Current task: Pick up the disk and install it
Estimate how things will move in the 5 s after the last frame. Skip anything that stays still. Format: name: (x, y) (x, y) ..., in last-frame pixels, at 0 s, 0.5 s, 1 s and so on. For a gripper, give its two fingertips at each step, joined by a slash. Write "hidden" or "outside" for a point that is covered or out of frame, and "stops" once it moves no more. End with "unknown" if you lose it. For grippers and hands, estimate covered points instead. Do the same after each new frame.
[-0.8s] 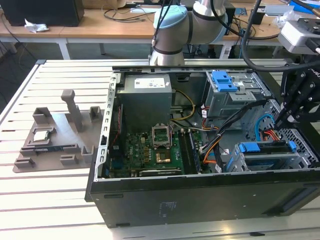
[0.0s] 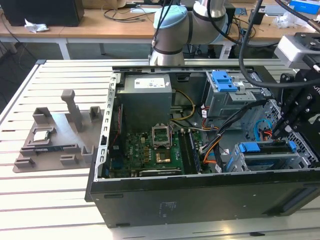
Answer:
black robot gripper: (274, 140)/(272, 136) (272, 141)/(271, 138) (271, 142)/(270, 139) (270, 143)/(268, 140) (269, 144)/(267, 141) stops

